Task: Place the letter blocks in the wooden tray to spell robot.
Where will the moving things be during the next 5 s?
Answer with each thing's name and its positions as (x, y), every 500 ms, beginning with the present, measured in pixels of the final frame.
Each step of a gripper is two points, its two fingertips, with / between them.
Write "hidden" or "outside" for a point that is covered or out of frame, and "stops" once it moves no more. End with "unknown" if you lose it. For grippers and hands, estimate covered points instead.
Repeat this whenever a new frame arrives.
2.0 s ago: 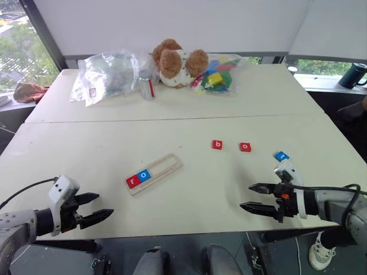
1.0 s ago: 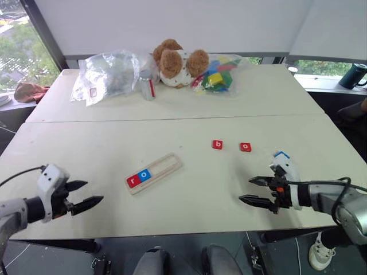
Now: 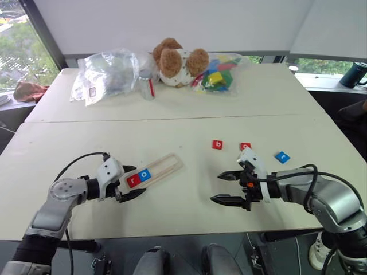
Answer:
wooden tray: (154, 174) (155, 173) (167, 172) (185, 169) (191, 167) (187, 168) stops
red letter r block: (134, 181) (136, 179) (149, 174) (167, 167) (174, 164) (170, 164) stops
blue letter o block: (144, 175) (148, 174) (163, 170) (181, 167) (187, 165) (183, 165) stops
red letter b block: (217, 145) (217, 145) (220, 145) (224, 146) (221, 145) (216, 144) (220, 144) (237, 151) (245, 172) stops
red letter o block: (245, 147) (245, 147) (249, 148) (253, 149) (251, 148) hidden (244, 146) stops
left gripper: (137, 168)/(146, 189) (139, 168)/(146, 189) (150, 165)/(155, 185) (170, 158)/(171, 179) (171, 152)/(172, 174) (144, 142)/(150, 164) (145, 138)/(155, 160) (158, 144)/(165, 168) (166, 147)/(174, 171) (155, 161)/(158, 188) (154, 162)/(158, 187)
right gripper: (217, 176)/(210, 198) (220, 174)/(213, 195) (232, 169)/(222, 188) (247, 160)/(232, 175) (245, 150)/(226, 159) (223, 146)/(203, 149) (227, 143)/(213, 145) (243, 147)/(231, 153) (256, 174)/(233, 172) (246, 162)/(231, 181) (253, 164)/(247, 185)

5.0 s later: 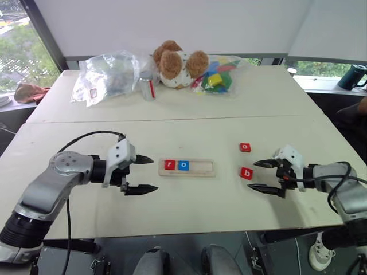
wooden tray: (187, 167) (187, 167) (189, 167) (186, 167) (186, 167) (186, 167) (185, 167) (185, 167) (184, 167) (182, 166) (179, 166)
red letter r block: (170, 165) (170, 165) (171, 164) (169, 164) (169, 164) (167, 164) (164, 164) (164, 164) (163, 163) (161, 163) (158, 162)
blue letter o block: (183, 166) (183, 166) (185, 165) (182, 165) (182, 165) (178, 165) (174, 164) (175, 164) (174, 164) (171, 163) (169, 163)
red letter b block: (246, 174) (245, 171) (204, 161) (201, 165) (193, 164) (188, 165) (185, 164) (186, 164) (186, 164) (183, 164) (180, 163)
left gripper: (154, 162)/(158, 187) (151, 162)/(157, 187) (134, 156)/(140, 179) (130, 159)/(138, 181) (133, 155)/(143, 177) (135, 151)/(145, 174) (135, 152)/(146, 174) (135, 152)/(145, 174) (135, 152)/(145, 173) stops
right gripper: (253, 164)/(247, 185) (247, 166)/(241, 176) (204, 154)/(203, 167) (201, 158)/(204, 170) (193, 157)/(194, 169) (188, 158)/(188, 170) (185, 156)/(184, 170) (184, 151)/(181, 170) (186, 144)/(183, 167) (190, 142)/(188, 165) (194, 139)/(192, 163)

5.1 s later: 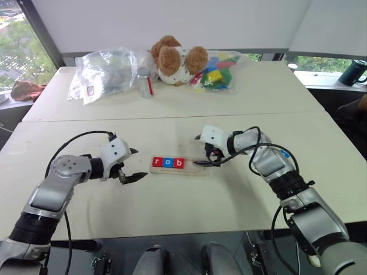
red letter o block: hidden hidden (244, 148) (243, 156) (236, 164) (229, 165) (230, 166) (229, 165) (226, 163) (206, 162) (192, 164)
left gripper: (138, 151)/(148, 173) (150, 148)/(159, 171) (158, 146)/(166, 169) (158, 147)/(167, 169) (160, 149)/(169, 170) (154, 151)/(163, 173) (147, 155)/(154, 179) (146, 161)/(150, 187) (144, 161)/(149, 186) (142, 162)/(148, 187) (141, 163)/(148, 188)
right gripper: (194, 139)/(193, 162) (231, 143)/(217, 152) (253, 150)/(233, 149) (251, 157)/(235, 157) (244, 164)/(229, 164) (242, 154)/(225, 161) (243, 148)/(233, 168) (235, 159)/(230, 178) (229, 158)/(225, 168) (209, 156)/(207, 168) (194, 158)/(194, 170)

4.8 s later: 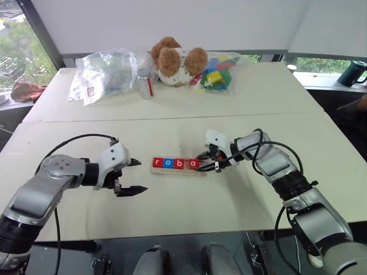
red letter o block: (194, 164) (190, 164) (188, 167) (188, 169) (188, 169) (188, 171) stops
blue letter t block: hidden hidden (281, 155) hidden (282, 155) (282, 155) hidden hidden hidden (269, 155) (257, 162)
left gripper: (142, 164)/(147, 188) (141, 163)/(148, 187) (141, 161)/(148, 185) (141, 161)/(148, 184) (142, 161)/(149, 184) (143, 162)/(150, 185) (150, 169)/(156, 193) (159, 167)/(164, 193) stops
right gripper: (196, 158)/(196, 170) (191, 158)/(191, 170) (188, 153)/(187, 170) (192, 139)/(189, 160) (194, 141)/(191, 162) (193, 143)/(189, 165) (239, 142)/(225, 148) (278, 150)/(258, 146) (279, 153)/(258, 149) (274, 157)/(258, 154) (264, 163)/(244, 159)

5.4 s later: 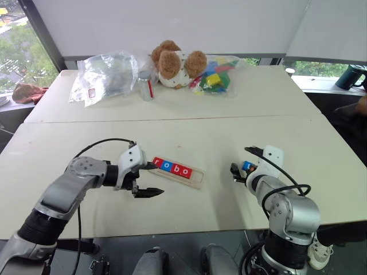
blue letter t block: (248, 167) (249, 167) (249, 167) (243, 167) (213, 172) (200, 175) (200, 176) (199, 175) stops
left gripper: (158, 167)/(164, 191) (156, 164)/(162, 188) (154, 163)/(159, 188) (151, 165)/(156, 190) stops
right gripper: (255, 168)/(232, 164) (252, 162)/(239, 172) (249, 158)/(245, 177) (244, 161)/(243, 173) (215, 166)/(211, 178) (203, 169)/(198, 181) (203, 167)/(196, 186) (211, 158)/(202, 181) (214, 154)/(206, 176) (211, 152)/(203, 173) (208, 145)/(199, 166)

